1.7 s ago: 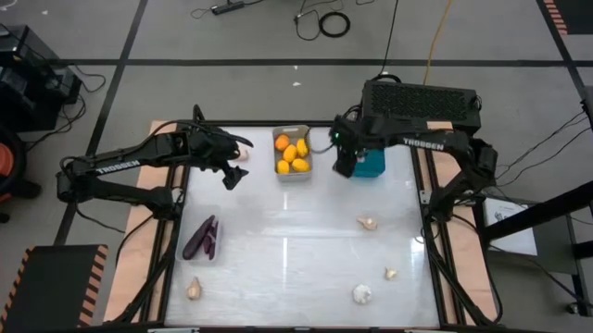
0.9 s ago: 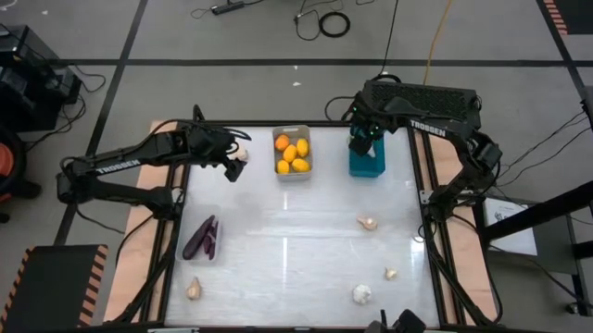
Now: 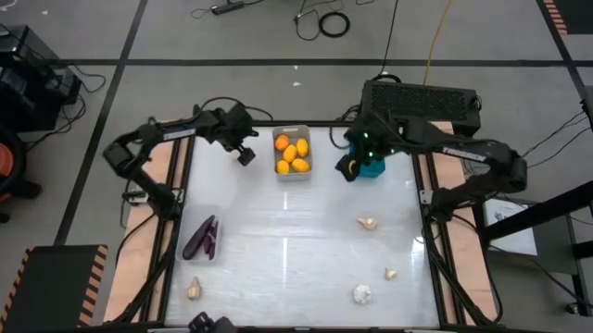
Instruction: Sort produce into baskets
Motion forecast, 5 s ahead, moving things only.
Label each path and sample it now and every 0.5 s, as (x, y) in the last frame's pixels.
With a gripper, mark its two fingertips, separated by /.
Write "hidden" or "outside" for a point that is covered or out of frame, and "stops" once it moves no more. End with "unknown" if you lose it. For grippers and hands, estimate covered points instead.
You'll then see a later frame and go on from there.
pinkish garlic bulb: (241, 154) (240, 154) (239, 154) hidden (313, 170) (350, 163) (361, 163) (363, 167) stops
robot's left gripper: (236, 144)/(248, 157) (236, 148)/(247, 161) (238, 151)/(245, 158) (246, 155)/(251, 160) (303, 164)/(306, 170) (354, 160)/(357, 167) (364, 149)/(367, 157) (354, 142)/(360, 156) (305, 124)/(307, 142) (269, 147)/(271, 162) (265, 152)/(267, 165)
robot's right gripper: (336, 167)/(345, 159) (332, 178)/(342, 168) (332, 179)/(342, 169) (332, 191)/(341, 181) (333, 199)/(342, 187) (340, 217)/(349, 205) (367, 230)/(379, 220) (374, 228)/(386, 217) (365, 225)/(379, 212) (365, 225)/(379, 211) (362, 228)/(375, 214)

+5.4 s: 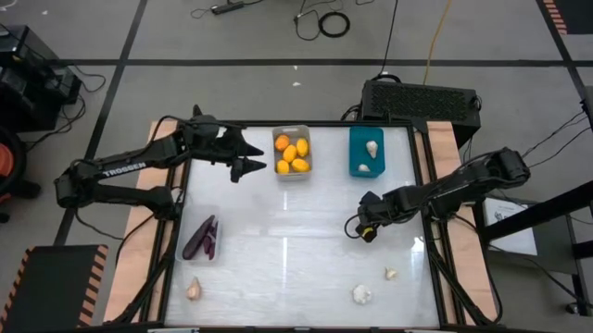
robot's left gripper: (264, 153)/(266, 165) (263, 153)/(265, 165) (263, 153)/(265, 164) (263, 158)/(265, 169) (260, 170)/(261, 181) (249, 188)/(249, 199) (226, 243)/(226, 255) (182, 280)/(196, 287) (182, 286)/(199, 292) (185, 292)/(201, 299) (189, 292)/(198, 296)
robot's right gripper: (363, 228)/(375, 216) (364, 226)/(369, 221) (339, 196)/(345, 190) (355, 146)/(363, 141) (359, 144)/(372, 137) (346, 162)/(360, 154) (317, 172)/(328, 162) (312, 166)/(322, 154) stops

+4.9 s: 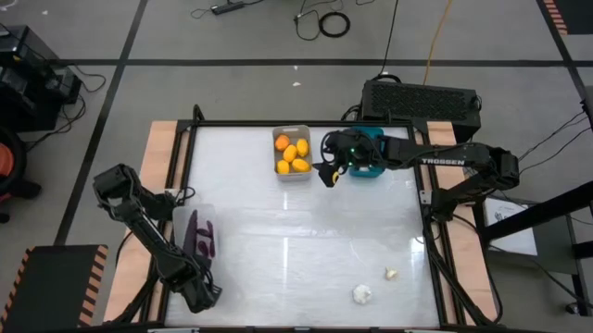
tan pointed garlic bulb: hidden hidden hidden (260, 182) (321, 155) (354, 145) (359, 150) (356, 159) stops
robot's left gripper: (189, 293)/(200, 298) (178, 278)/(187, 283) (211, 239)/(217, 245) (255, 181)/(259, 190) (325, 155)/(327, 162) (360, 146)/(363, 153) (363, 145)/(366, 155) (339, 133)/(344, 146) (289, 122)/(293, 137) (282, 137)/(286, 152) (278, 145)/(281, 160)
robot's right gripper: (312, 165)/(322, 151) (313, 160)/(323, 147) (311, 157)/(321, 145) (329, 183)/(341, 174) (354, 215)/(371, 209) (363, 257)/(381, 255) (371, 265)/(390, 265) (365, 272)/(384, 272) (352, 291)/(370, 292) (355, 301)/(374, 300) (356, 300)/(371, 298)

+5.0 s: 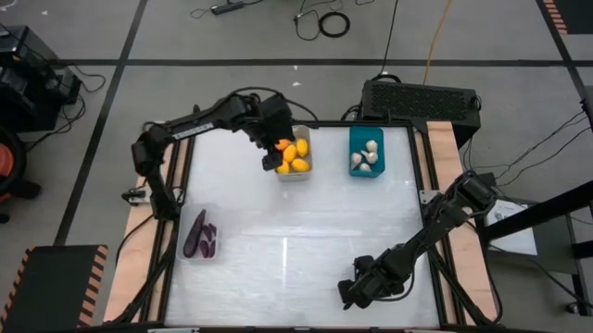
robot's left gripper: (278, 145)/(281, 160) (251, 137)/(257, 153) (252, 176)/(259, 186) (258, 192)/(265, 199) (258, 192)/(266, 200) (259, 193)/(266, 201) (259, 190)/(265, 202) (259, 178)/(266, 190) stops
robot's right gripper: (356, 300)/(371, 298) (348, 263)/(358, 258) (355, 173)/(366, 169) (359, 140)/(369, 135) (357, 143)/(371, 136) (349, 156)/(364, 150) (343, 187)/(358, 179) (354, 240)/(370, 232) (374, 267)/(392, 261) (382, 278)/(399, 268) (386, 278)/(394, 272)

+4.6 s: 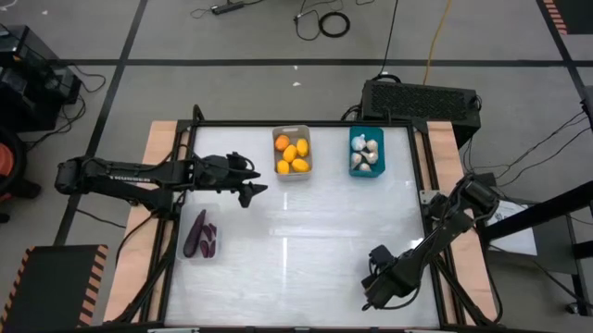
robot's left gripper: (261, 175)/(268, 187) (261, 176)/(268, 187) (261, 177)/(268, 187) (261, 178)/(268, 186) (261, 186)/(268, 193) (260, 187)/(268, 194) (265, 183)/(271, 193) (263, 168)/(267, 180) (246, 152)/(248, 165) (223, 150)/(222, 161) (217, 152)/(221, 163)
robot's right gripper: (382, 279)/(398, 269) (387, 274)/(393, 270) (373, 216)/(380, 211) (362, 165)/(368, 160) (361, 151)/(369, 146) (357, 158)/(368, 150) (350, 164)/(361, 157) (344, 183)/(353, 175) (330, 181)/(333, 170) (348, 175)/(349, 160) (359, 177)/(361, 163)

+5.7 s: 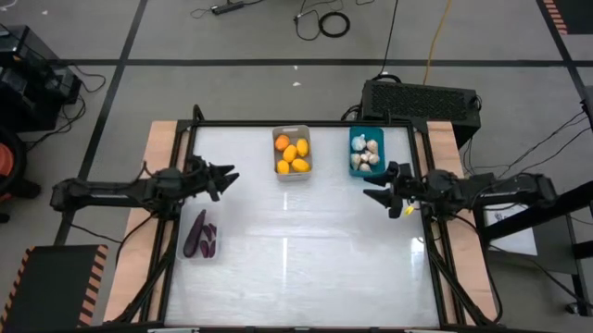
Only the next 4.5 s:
robot's right gripper: (363, 190)/(363, 179) (370, 189)/(369, 183) (371, 186)/(371, 186) (375, 187)/(375, 187) (376, 179)/(376, 179) (371, 189)/(371, 189) (371, 174)/(371, 174) (369, 180)/(369, 180) stops

